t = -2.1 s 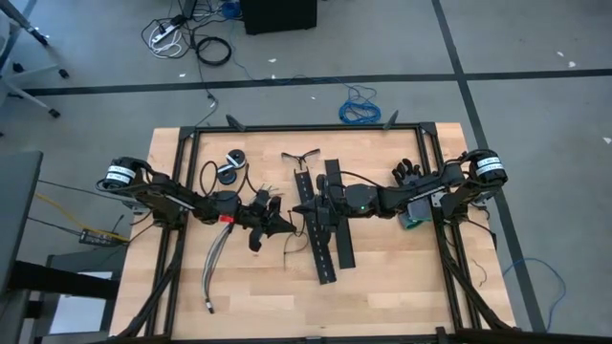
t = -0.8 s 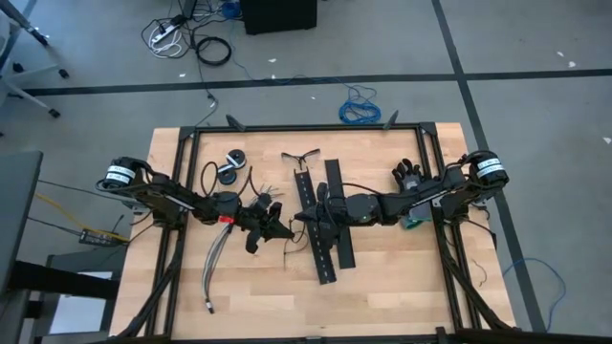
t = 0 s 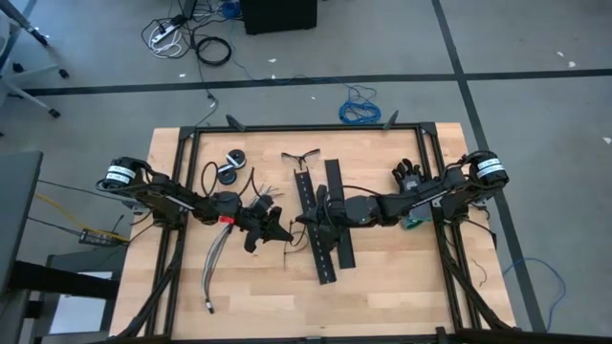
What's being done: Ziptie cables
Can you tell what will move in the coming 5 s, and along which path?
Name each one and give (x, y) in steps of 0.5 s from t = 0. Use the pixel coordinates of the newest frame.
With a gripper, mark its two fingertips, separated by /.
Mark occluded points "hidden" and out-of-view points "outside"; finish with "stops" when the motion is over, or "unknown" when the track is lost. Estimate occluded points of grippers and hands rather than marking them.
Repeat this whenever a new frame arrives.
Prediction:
black zip tie: (297, 236) (297, 236) (298, 236) (299, 237) (299, 237) (300, 237) (300, 238) (300, 238) (300, 237) (300, 234) (301, 218)
robot's left gripper: (293, 239)/(293, 239) (293, 238)/(293, 238) (294, 237)/(294, 237) (297, 238)/(297, 238) (297, 238)/(297, 238) (298, 239)/(298, 239) (299, 239)/(299, 239) (298, 240)/(298, 240) (298, 240)/(298, 240) (299, 236)/(299, 236) (301, 222)/(301, 222)
robot's right gripper: (296, 219)/(296, 219) (296, 221)/(296, 221) (296, 221)/(296, 221) (297, 223)/(297, 223) (299, 227)/(299, 227) (299, 227)/(299, 227) (300, 227)/(300, 227) (301, 227)/(301, 227) (301, 228)/(301, 228) (301, 230)/(300, 226) (302, 224)/(300, 213)

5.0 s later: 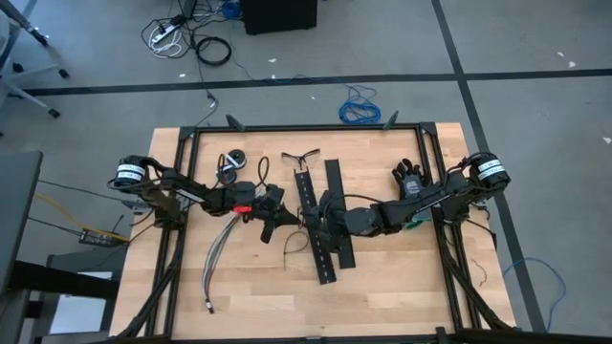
black zip tie: (301, 218) (296, 202) (292, 191) (294, 188) (298, 191) stops
robot's left gripper: (301, 222)/(301, 222) (299, 217)/(299, 217) (292, 202)/(292, 202) (297, 198)/(297, 198) (300, 200)/(300, 200) (300, 201)/(300, 201) (300, 201)/(300, 201) (301, 201)/(301, 201) (301, 200)/(301, 200) (302, 201)/(302, 204) (299, 200)/(299, 209)
robot's right gripper: (302, 224)/(300, 213) (300, 214)/(299, 203) (300, 205)/(299, 195) (296, 199)/(295, 190) (296, 197)/(296, 188) (297, 193)/(296, 186) (297, 191)/(297, 191) stops

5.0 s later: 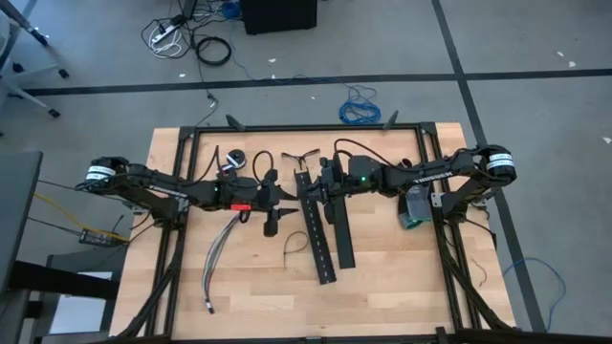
robot's left gripper: (299, 200)/(299, 209) (295, 193)/(296, 203) (296, 191)/(297, 201) (297, 190)/(298, 200) (297, 188)/(298, 197) (297, 187)/(298, 197) (297, 187)/(298, 197) (297, 188)/(298, 196) (297, 192)/(297, 194) (297, 193)/(297, 194) (300, 199)/(300, 200)

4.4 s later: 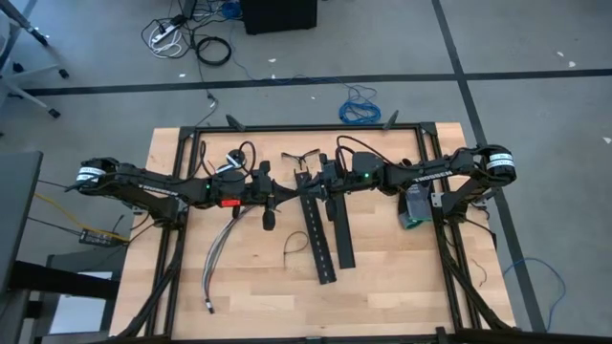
black zip tie: (299, 190) (299, 193) (299, 197) (299, 199) (299, 200) (298, 201) (297, 201) (297, 200) (296, 199) (294, 199) (288, 199)

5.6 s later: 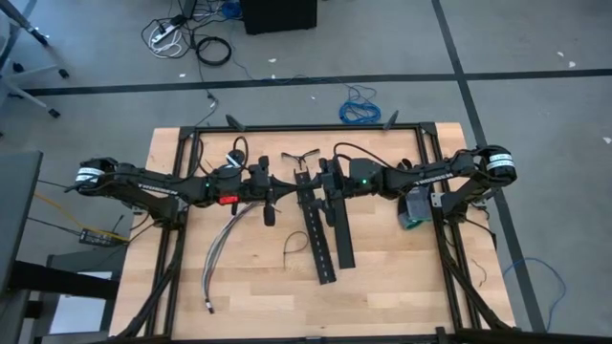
black zip tie: (286, 197) (286, 198) (267, 189) (248, 179) (236, 173) stops
bundle of colored wires: (223, 240) (223, 240) (223, 240) (223, 240) (223, 240) (225, 237) (228, 234) (249, 212) (267, 200) (285, 188) (289, 187)
robot's left gripper: (298, 187)/(298, 187) (296, 188)/(296, 188) (262, 190)/(262, 190) (246, 186)/(246, 186) (241, 178)/(241, 178) (242, 178)/(242, 178) stops
robot's right gripper: (298, 203)/(296, 192) (298, 194)/(297, 184) (300, 210)/(299, 201) (268, 222)/(266, 213) (249, 213)/(247, 205) (256, 208)/(254, 200) (264, 198)/(264, 198) (285, 168)/(285, 168) (330, 162)/(330, 162) (304, 175)/(303, 170) (284, 206)/(277, 198)

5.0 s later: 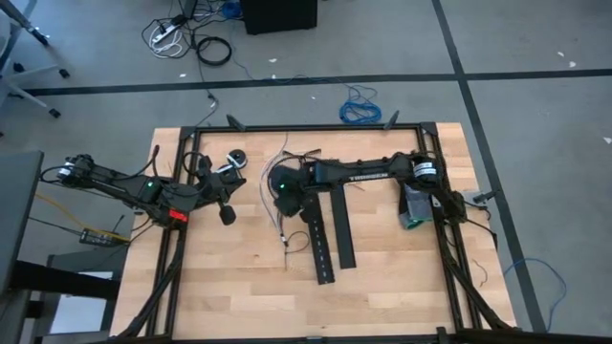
black zip tie: (239, 172) (238, 172) (239, 172) (240, 172) (240, 172) (241, 172) (241, 172) (241, 172) (242, 172) (243, 174) (249, 184)
bundle of colored wires: (289, 187) (290, 187) (291, 186) (292, 186) (292, 186) (292, 186) (292, 186) (292, 187) (291, 188) (294, 186) (306, 177)
looped black zip tie: (295, 245) (295, 245) (295, 245) (295, 245) (295, 245) (295, 245) (295, 244) (297, 242) (300, 240) (300, 238) (305, 234)
robot's left gripper: (246, 180)/(246, 180) (245, 181)/(245, 181) (245, 180)/(245, 180) (246, 180)/(246, 180) (247, 180)/(247, 180) (247, 179)/(247, 179) (247, 180)/(247, 180) (248, 180)/(248, 180) (248, 180)/(248, 180) (248, 180)/(248, 180) (253, 202)/(253, 202)
robot's right gripper: (284, 206)/(277, 198) (274, 224)/(266, 219) (280, 231)/(272, 229) (289, 229)/(283, 229) (272, 225)/(267, 221) (265, 218)/(267, 212) (275, 227)/(279, 221) (277, 242)/(281, 236) (286, 238)/(290, 233) (284, 230)/(284, 230) (320, 173)/(320, 173)

